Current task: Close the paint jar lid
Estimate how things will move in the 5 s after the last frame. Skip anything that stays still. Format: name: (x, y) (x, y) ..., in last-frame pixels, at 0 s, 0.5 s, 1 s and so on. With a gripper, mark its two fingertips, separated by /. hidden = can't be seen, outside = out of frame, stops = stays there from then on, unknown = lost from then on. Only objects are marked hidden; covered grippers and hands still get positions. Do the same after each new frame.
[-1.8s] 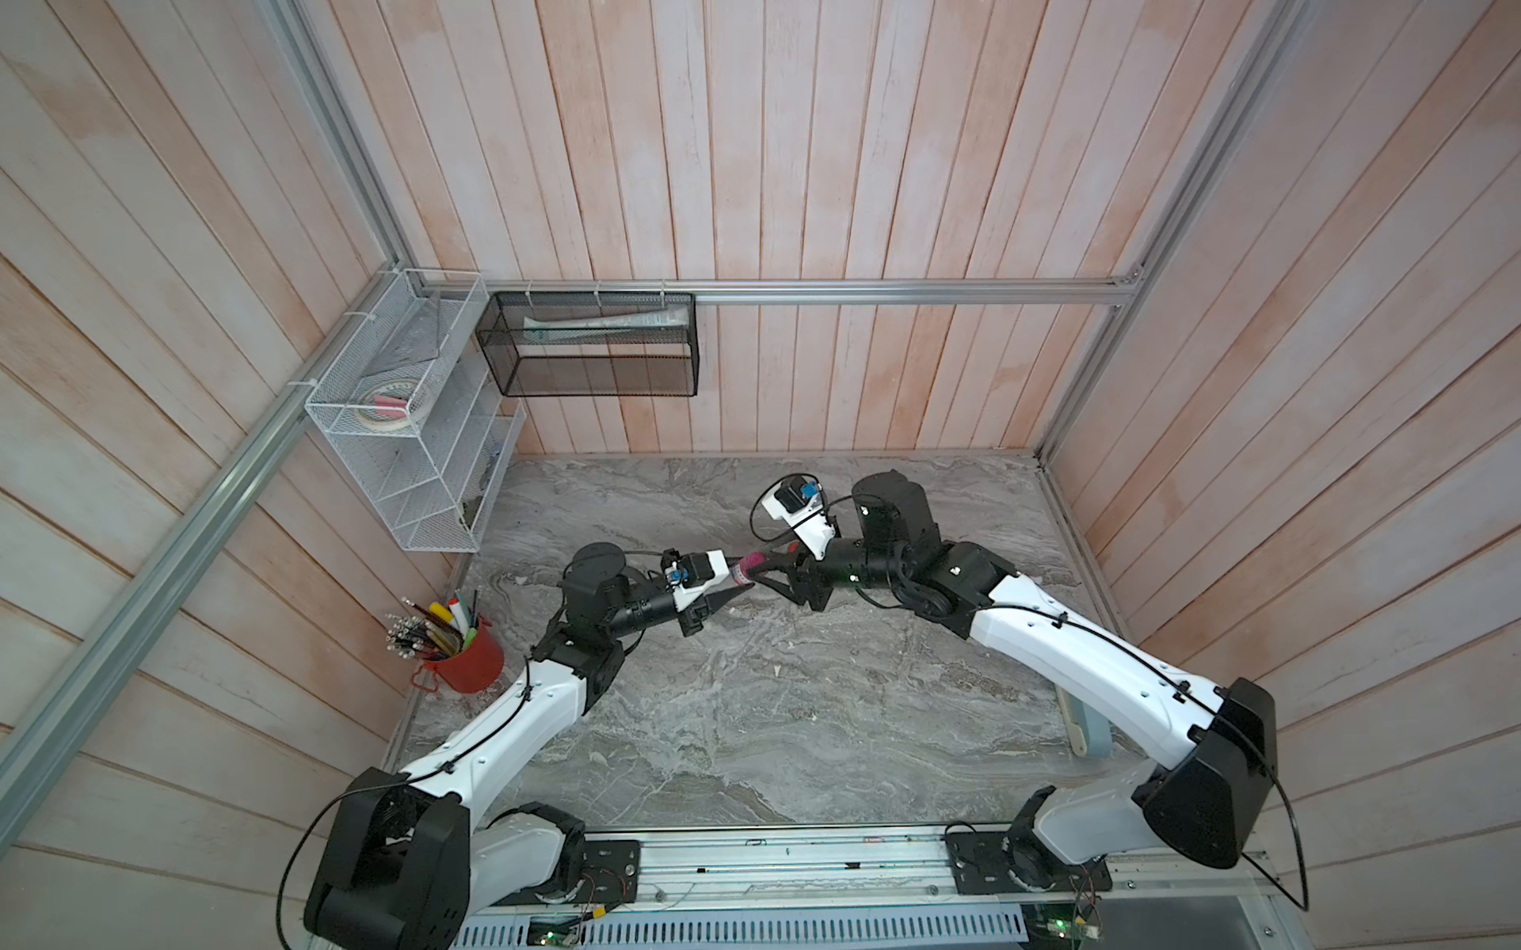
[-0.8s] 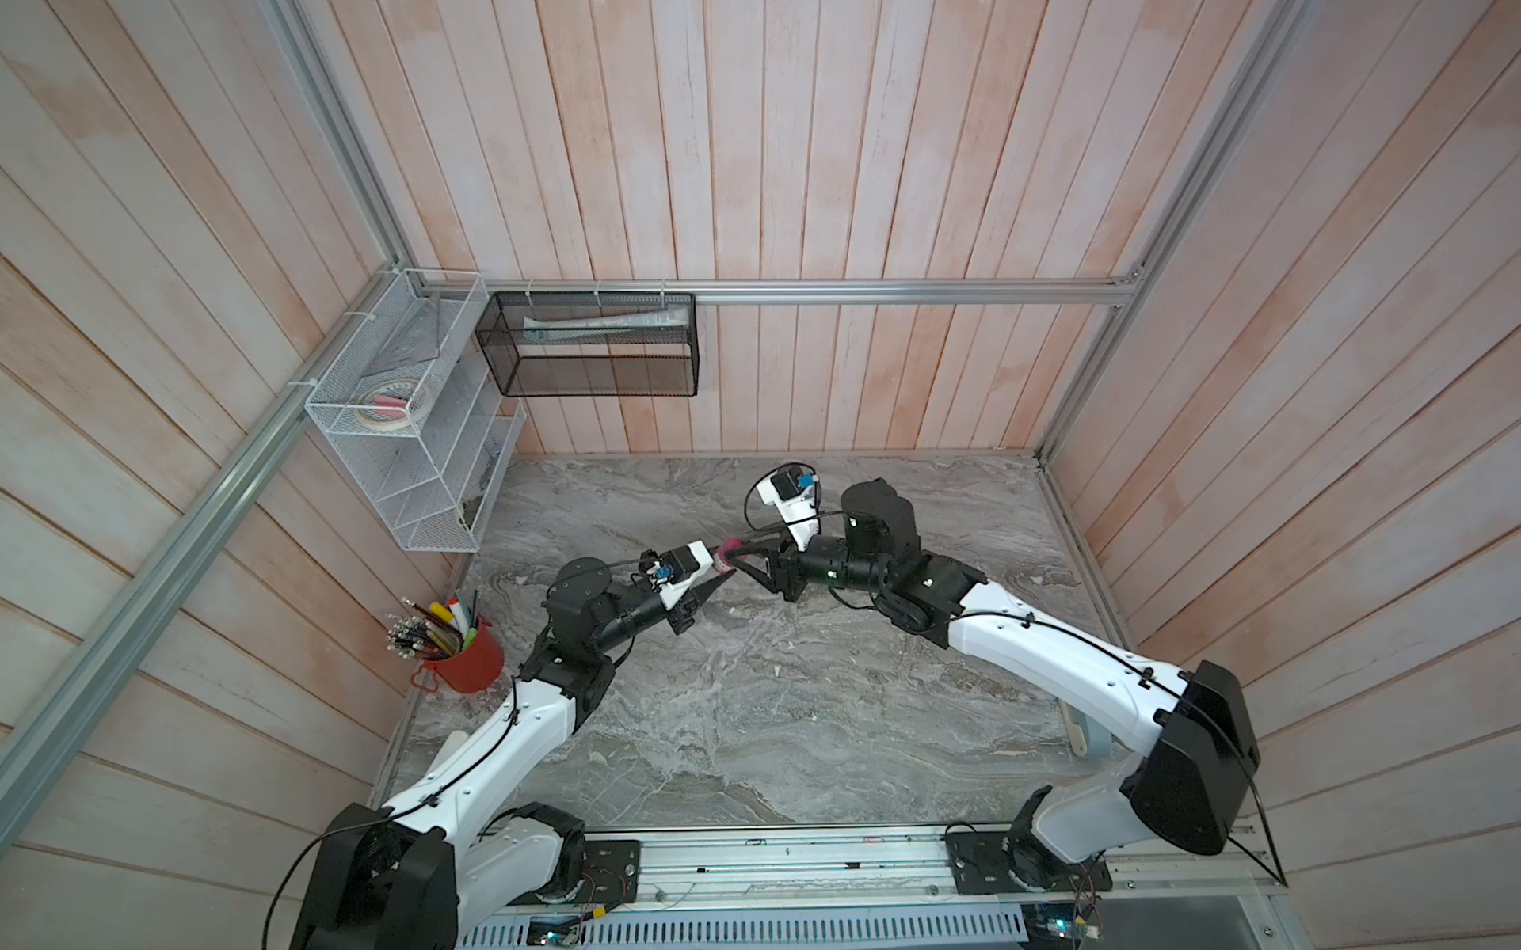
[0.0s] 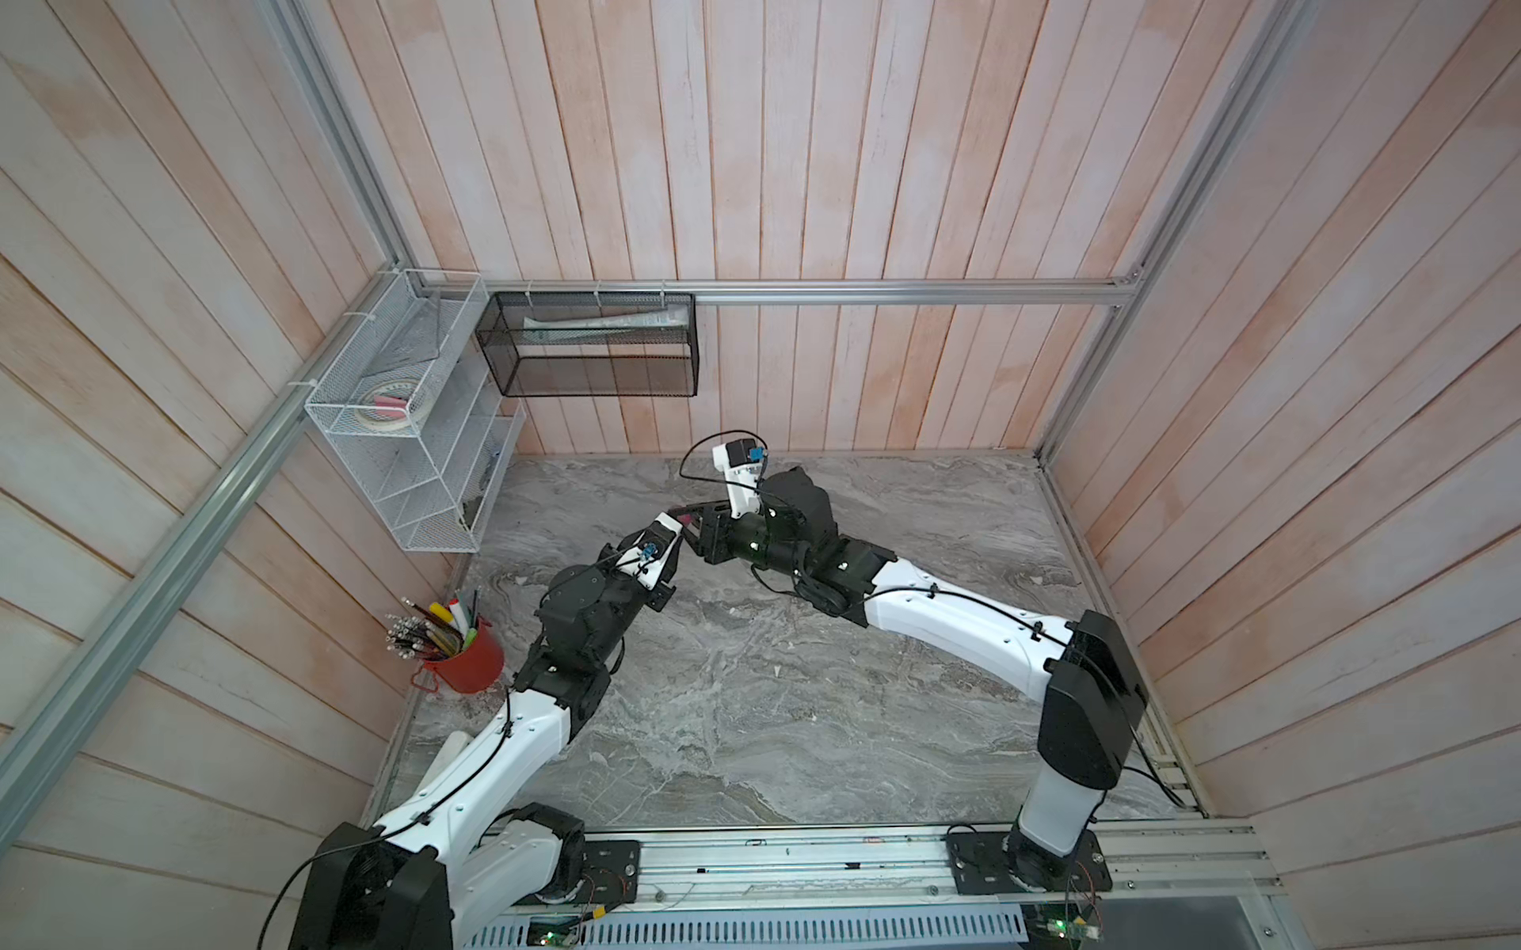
magenta paint jar: hidden hidden hidden (751, 591) (751, 603) (751, 602) (743, 596) (724, 583) (713, 573) stops
robot's left gripper: (662, 521)/(681, 533) (673, 524)/(690, 538) (698, 534)/(713, 549) (749, 587)/(751, 611) (751, 595)/(752, 620) (751, 594)/(752, 619) (751, 594)/(752, 618) (743, 580)/(744, 605) (728, 567)/(730, 590) stops
robot's right gripper: (668, 517)/(683, 514) (672, 552)/(700, 544) (762, 583)/(789, 567) (780, 584)/(792, 540) (757, 608)/(761, 570) (749, 612)/(751, 579) (748, 609)/(749, 586) (732, 594)/(736, 571) (696, 579)/(703, 556) (705, 576)/(715, 555) (714, 587)/(732, 553)

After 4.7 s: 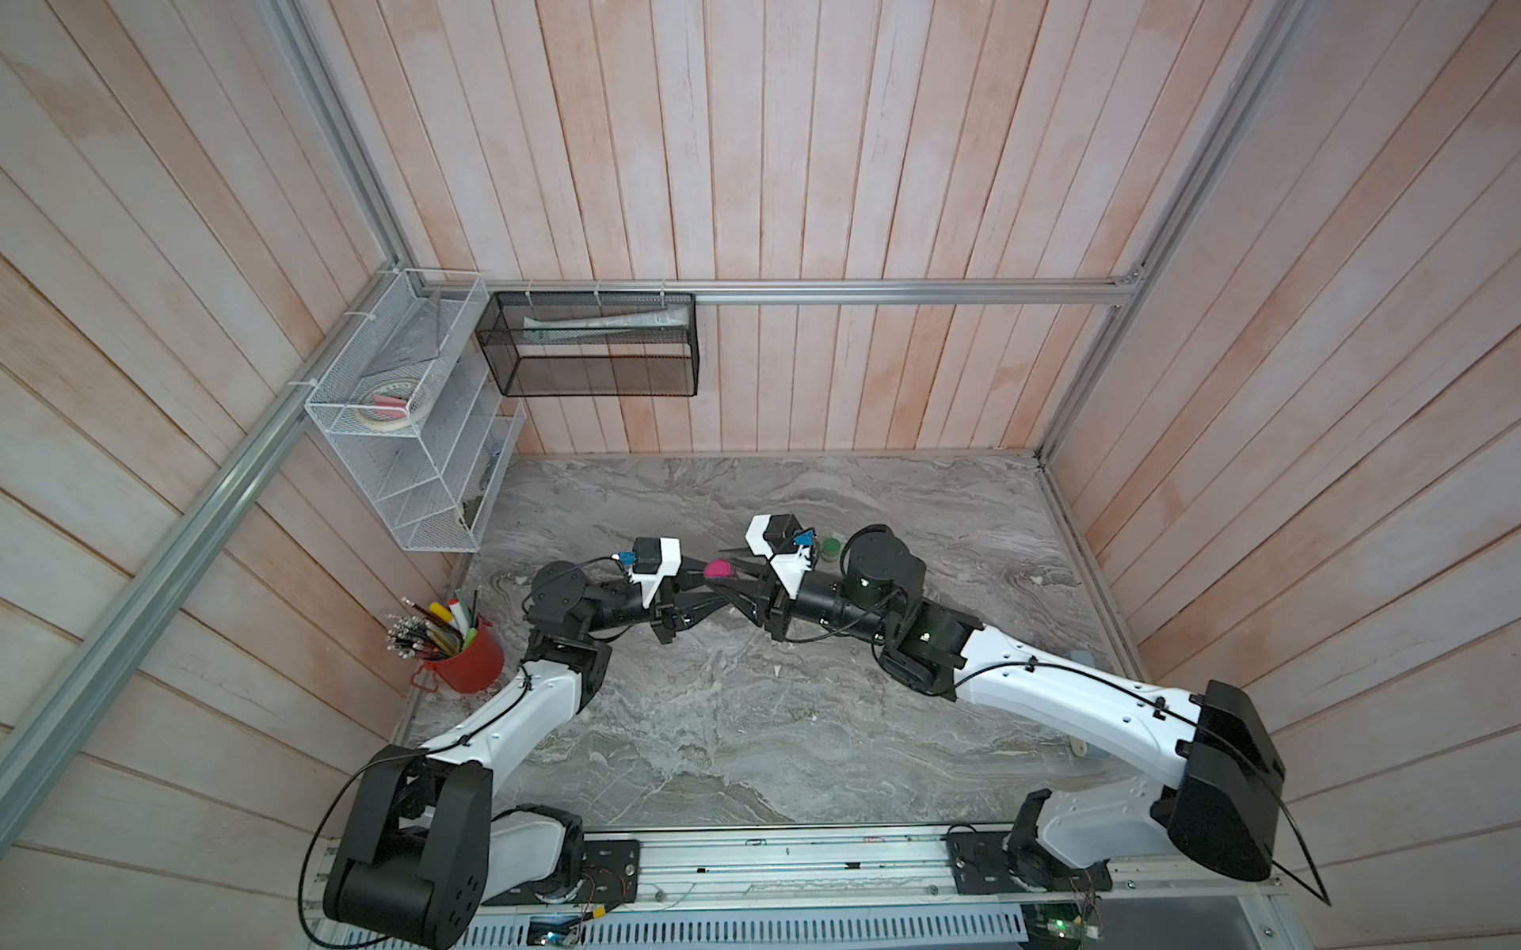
magenta paint jar: (718, 572) (718, 565) (734, 560) (739, 560) (743, 560) (746, 560) (746, 559) (738, 550) stops
robot's left gripper: (733, 570)/(736, 591) (731, 559)/(735, 581) (740, 557)/(748, 575) (738, 555)/(748, 573) (738, 557)/(747, 575) (741, 559)/(750, 578) (742, 560)/(751, 578) (741, 559)/(750, 578) (723, 537)/(736, 553) stops
robot's right gripper: (708, 580)/(719, 556) (719, 600)/(739, 560) (757, 598)/(781, 555) (759, 574)/(786, 539) (737, 578)/(757, 548) (737, 569)/(755, 541) (732, 574)/(745, 552) (733, 570)/(743, 552) (714, 541)/(729, 530) (705, 537)/(742, 522) (766, 563)/(802, 537)

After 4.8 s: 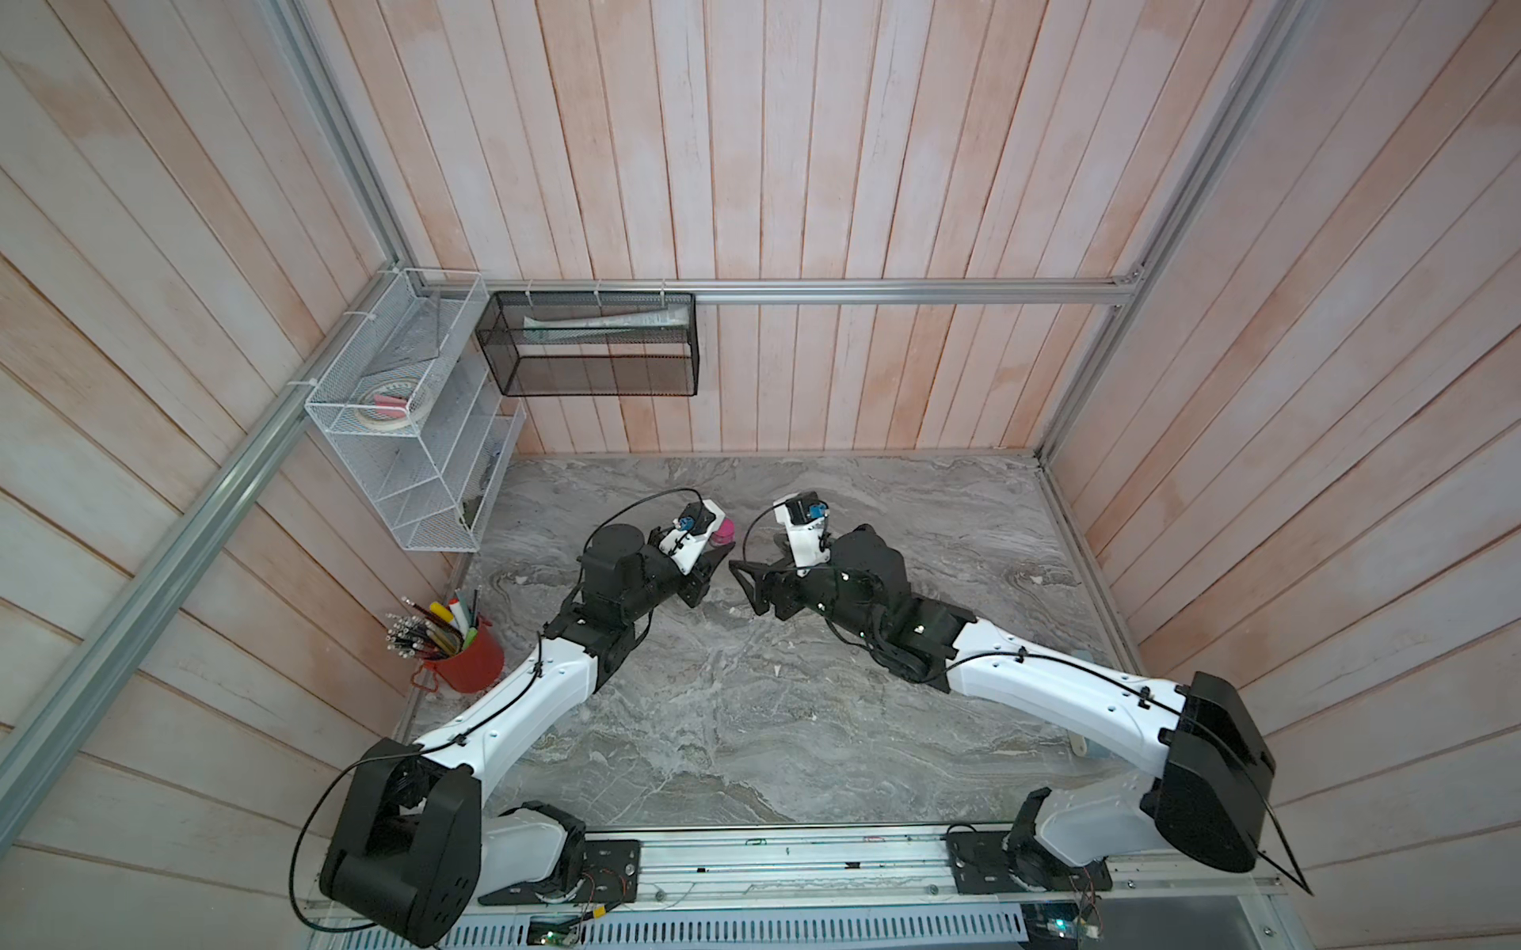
magenta paint jar: (722, 532) (738, 559) (744, 582) (744, 579) (741, 577) (734, 565) (727, 553) (720, 541) (727, 542) (744, 578) (746, 588)
robot's left gripper: (717, 531)/(731, 544) (747, 561)/(752, 581) (755, 578)/(756, 599) (755, 578)/(757, 598) (754, 578)/(756, 599) (746, 564)/(752, 583) (727, 542)/(738, 559) (713, 534)/(726, 549) (719, 530)/(732, 545) (757, 578)/(760, 598) (760, 587)/(760, 608)
robot's right gripper: (731, 563)/(774, 539) (776, 570)/(793, 529) (746, 601)/(747, 558) (741, 592)/(741, 564) (734, 589)/(735, 567) (728, 573)/(735, 552) (713, 548)/(728, 532) (700, 536)/(733, 515) (752, 569)/(791, 540) (776, 584)/(790, 539) (747, 600)/(749, 561)

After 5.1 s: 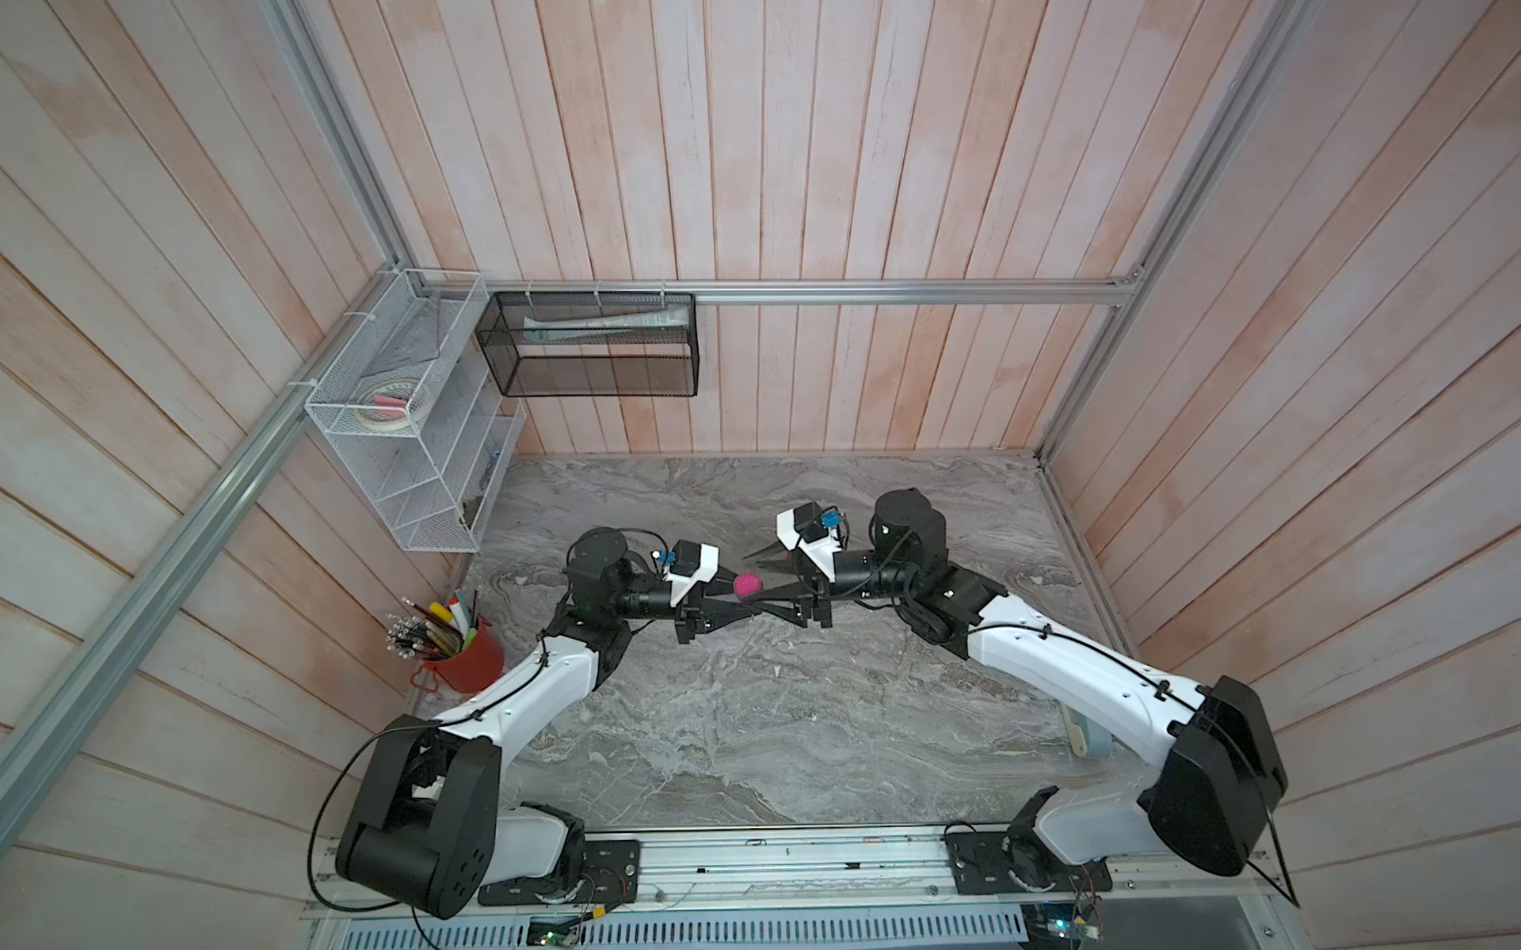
magenta paint jar: (746, 587) (738, 575) (734, 563) (746, 551) (758, 539) hidden hidden (860, 572) stops
robot's left gripper: (760, 587)/(760, 608) (759, 586)/(759, 607) (742, 559)/(749, 578) (731, 550)/(740, 568) (724, 526)/(756, 585) (720, 532)/(755, 590) (711, 538)/(748, 595) (709, 540)/(747, 596) (709, 538)/(747, 595) (708, 539)/(747, 595) (627, 576)/(684, 598)
robot's right gripper: (743, 600)/(744, 564) (735, 594)/(737, 571) (716, 564)/(726, 545) (710, 551)/(726, 535) (737, 535)/(754, 522) (855, 549)/(874, 544) (870, 555)/(888, 553) (856, 558)/(873, 558) (852, 564)/(868, 564) (836, 569)/(884, 569) (913, 505)/(974, 510)

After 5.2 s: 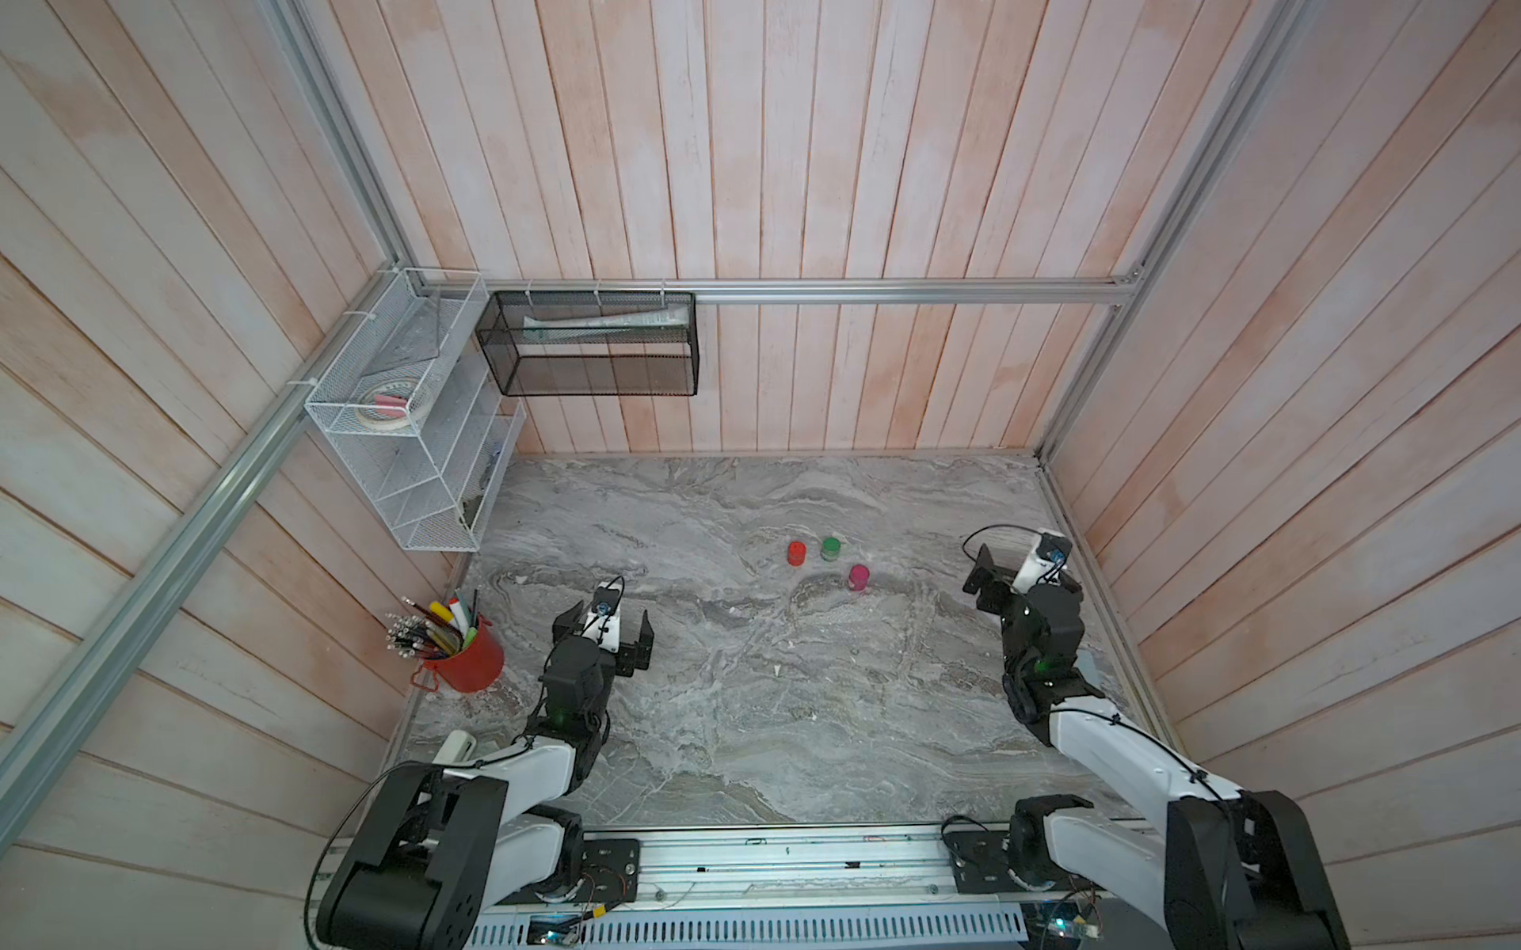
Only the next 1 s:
robot's left gripper: (585, 604)/(644, 615) (558, 576)/(618, 580) (575, 583)/(633, 593)
robot's right gripper: (984, 546)/(1046, 562) (970, 578)/(1030, 585) (973, 575)/(1032, 582)

